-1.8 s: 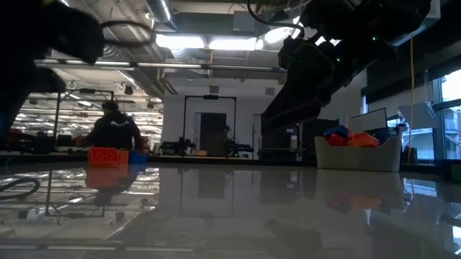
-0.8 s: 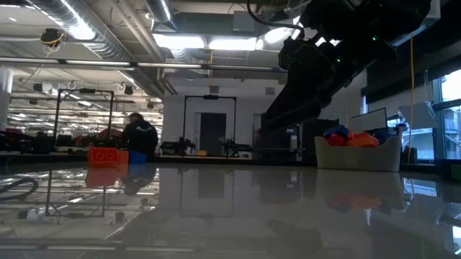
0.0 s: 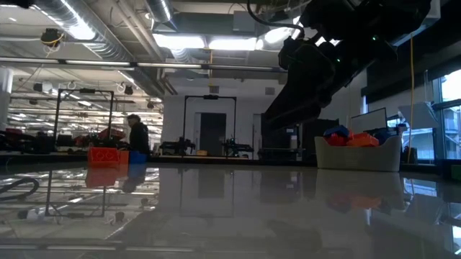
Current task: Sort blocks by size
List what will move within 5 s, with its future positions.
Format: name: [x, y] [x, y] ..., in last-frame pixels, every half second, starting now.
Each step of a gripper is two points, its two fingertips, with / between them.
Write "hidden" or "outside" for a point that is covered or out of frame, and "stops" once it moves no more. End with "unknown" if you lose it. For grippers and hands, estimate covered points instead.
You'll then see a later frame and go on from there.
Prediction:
robot's left gripper: outside [91, 87]/[95, 80] [122, 102]/[131, 103] [141, 112]/[152, 113] [133, 137]/[142, 142] [132, 149]/[141, 154] [136, 153]/[145, 158] [145, 147]/[153, 149] [146, 141]/[150, 145] [141, 149]/[143, 152] [140, 160]/[141, 163]

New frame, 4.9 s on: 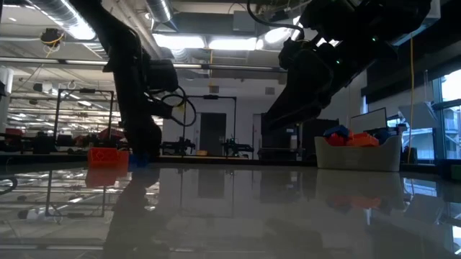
small blue block: [141, 160] [138, 155] [135, 150] [103, 101] [72, 53] hidden hidden hidden hidden hidden hidden
robot's left gripper: [141, 159]/[143, 162] [143, 160]/[144, 162] [141, 159]/[143, 160] [138, 100]/[139, 96] [55, 54]/[50, 38] outside outside outside [80, 48]/[82, 24] [124, 83]/[136, 81] [120, 118]/[132, 123]

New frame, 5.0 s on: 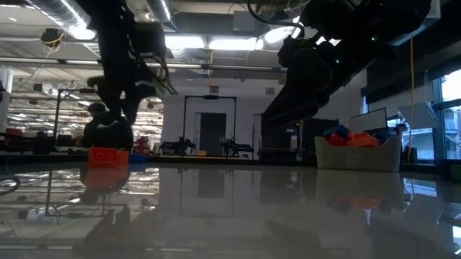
orange block: [120, 158] [120, 158] [120, 158] [126, 158] [130, 159] [131, 159] [131, 159] [131, 159] [135, 158] [139, 148] [145, 106]
robot's left gripper: [120, 118]/[132, 123] [122, 138]/[133, 144] [123, 148]/[135, 153] [129, 153]/[140, 158] [135, 151]/[143, 155] [134, 137]/[151, 137] [129, 148]/[146, 151] [126, 156]/[143, 160] [132, 163]/[140, 165] [145, 158]/[151, 160] [160, 126]/[166, 125]

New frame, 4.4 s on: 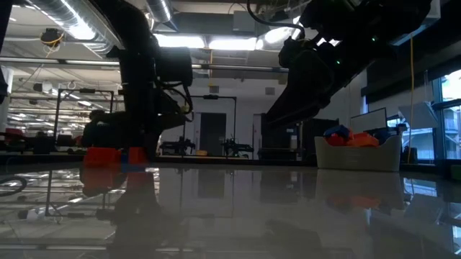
orange block: [138, 156] [144, 114] [112, 69] hidden hidden hidden hidden hidden hidden hidden hidden
robot's left gripper: [145, 160]/[150, 161] [157, 138]/[163, 138] [146, 79]/[149, 73] [9, 59]/[5, 47] outside outside outside [120, 60]/[124, 49] [149, 86]/[159, 85] [143, 122]/[154, 125] [144, 139]/[154, 143]

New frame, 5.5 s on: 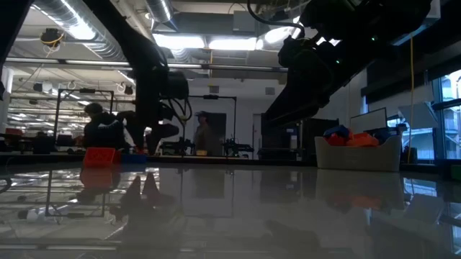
small blue block: [140, 158] [144, 159] [148, 159] [153, 161] [158, 162] [164, 164] stops
robot's left gripper: [141, 149]/[151, 154] [137, 156]/[147, 161] [144, 158]/[153, 162] [155, 162]/[161, 166] [161, 165]/[165, 170] [175, 141]/[177, 145] [180, 140]/[182, 141] [183, 140]/[184, 141] [184, 129]/[184, 128] [163, 129]/[161, 130] [165, 141]/[158, 143]

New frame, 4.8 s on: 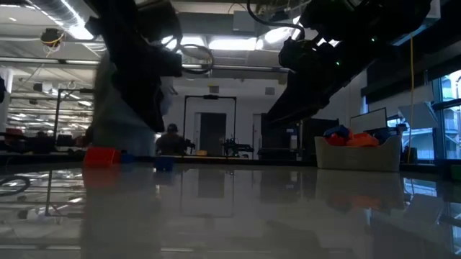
small blue block: [164, 164] [164, 164] [165, 164] [161, 150] [119, 88] [12, 52] hidden hidden hidden hidden hidden
robot's left gripper: [163, 132]/[159, 132] [168, 149]/[162, 154] [169, 164]/[164, 169] [171, 160]/[169, 162] [136, 91]/[130, 85] outside outside outside [102, 24]/outside [196, 23]/[196, 11] [217, 20]/[222, 15]
robot's right gripper: [265, 121]/[270, 128] [265, 121]/[270, 128] [265, 121]/[269, 127] [265, 121]/[269, 128] [266, 122]/[270, 128] [265, 121]/[269, 127] [265, 121]/[269, 127] [265, 122]/[270, 128] [262, 117]/[266, 124] [285, 106]/[286, 113] [372, 93]/[379, 99]

